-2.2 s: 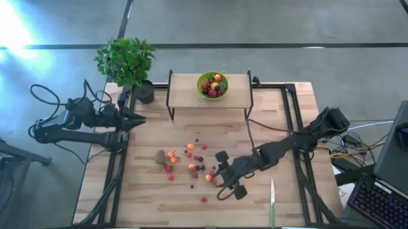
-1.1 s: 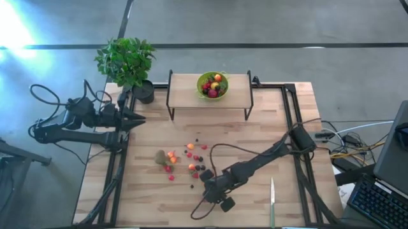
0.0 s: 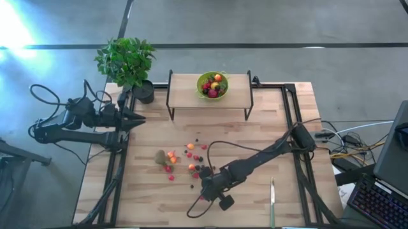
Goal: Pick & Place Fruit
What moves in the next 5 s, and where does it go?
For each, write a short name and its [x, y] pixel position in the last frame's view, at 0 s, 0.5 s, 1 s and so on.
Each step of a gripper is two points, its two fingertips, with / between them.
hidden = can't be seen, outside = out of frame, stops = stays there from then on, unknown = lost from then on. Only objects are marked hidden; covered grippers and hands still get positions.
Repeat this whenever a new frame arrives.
red strawberry: [202, 198] [202, 153] [204, 113] [212, 96] [220, 78] [221, 78] [221, 78] [221, 80] hidden hidden hidden
robot's right gripper: [207, 195]/[207, 195] [203, 161]/[203, 161] [211, 107]/[212, 107] [218, 83]/[218, 83] [226, 79]/[226, 79] [226, 81]/[226, 81] [227, 81]/[227, 81] [225, 82]/[227, 78] [216, 88]/[219, 81] [213, 91]/[216, 84] [211, 106]/[211, 100]

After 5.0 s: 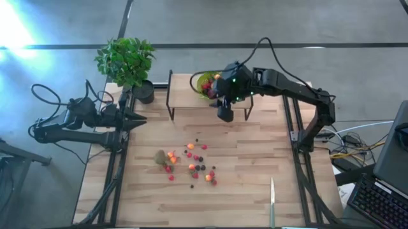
dark blueberry: [214, 177] [214, 177] [214, 177] [214, 177] [214, 177] hidden hidden hidden hidden [211, 163] [210, 147]
robot's right gripper: [211, 106]/[211, 100] [217, 141]/[216, 134] [223, 174]/[220, 166] [216, 182]/[213, 175] [215, 180]/[214, 173] [212, 181]/[211, 174] [211, 178]/[211, 178] [211, 178]/[211, 177] [211, 176]/[211, 176] [213, 163]/[213, 162] [212, 147]/[212, 147]

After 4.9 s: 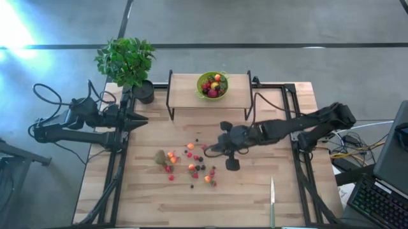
dark blueberry: [210, 150] [209, 134] [211, 115] [215, 90] [214, 86] [214, 84] hidden hidden hidden hidden hidden
robot's right gripper: [212, 151]/[212, 150] [211, 133]/[211, 133] [213, 115]/[213, 115] [216, 92]/[216, 92] [214, 87]/[214, 86] [214, 85]/[214, 85] [214, 85]/[214, 84] [212, 120]/[212, 117] [219, 170]/[217, 167] [215, 178]/[213, 172] [214, 179]/[213, 172]

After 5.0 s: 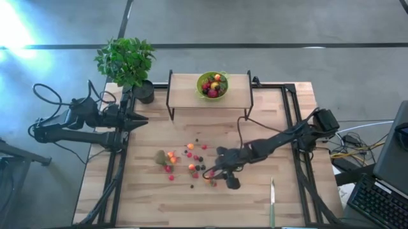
red strawberry: [214, 183] [214, 183] [214, 183] [213, 183] [214, 182] [212, 167] [211, 130] [211, 94] [212, 80] stops
robot's right gripper: [214, 179]/[213, 172] [210, 182]/[209, 175] [211, 182]/[210, 178] [210, 182]/[210, 182] [211, 181]/[211, 181] [211, 166]/[211, 165] [211, 131]/[211, 131] [212, 86]/[212, 86] [214, 80]/[214, 80] [214, 81]/[214, 79] [220, 92]/[220, 88]

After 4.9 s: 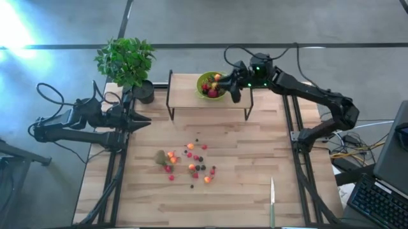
robot's left gripper: [159, 124]/[159, 127] [159, 123]/[159, 126] [160, 123]/[160, 126] [162, 123]/[161, 126] [175, 142]/[173, 151] [173, 159]/[171, 168] [178, 167]/[176, 177] [179, 172]/[178, 181] [181, 174]/[180, 181] [180, 177]/[180, 178] [179, 177]/[179, 177]
robot's right gripper: [217, 85]/[218, 81] [238, 125]/[238, 125] [257, 136]/[257, 136] [264, 133]/[263, 132] [264, 133]/[263, 132] [264, 134]/[263, 131] [264, 135]/[263, 130] stops

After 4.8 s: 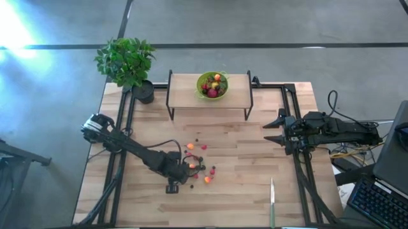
red raspberry: hidden hidden hidden hidden hidden [210, 78] [210, 80] [209, 83] [207, 89] [205, 93] [205, 94]
robot's left gripper: [180, 177]/[180, 177] [182, 170]/[182, 171] [204, 154]/[204, 154] [220, 131]/[220, 131] [221, 86]/[221, 86] [211, 72]/[211, 73] [210, 78]/[210, 78] [210, 81]/[210, 81] [209, 80]/[211, 83] [212, 96]/[213, 102] [193, 133]/[192, 139]

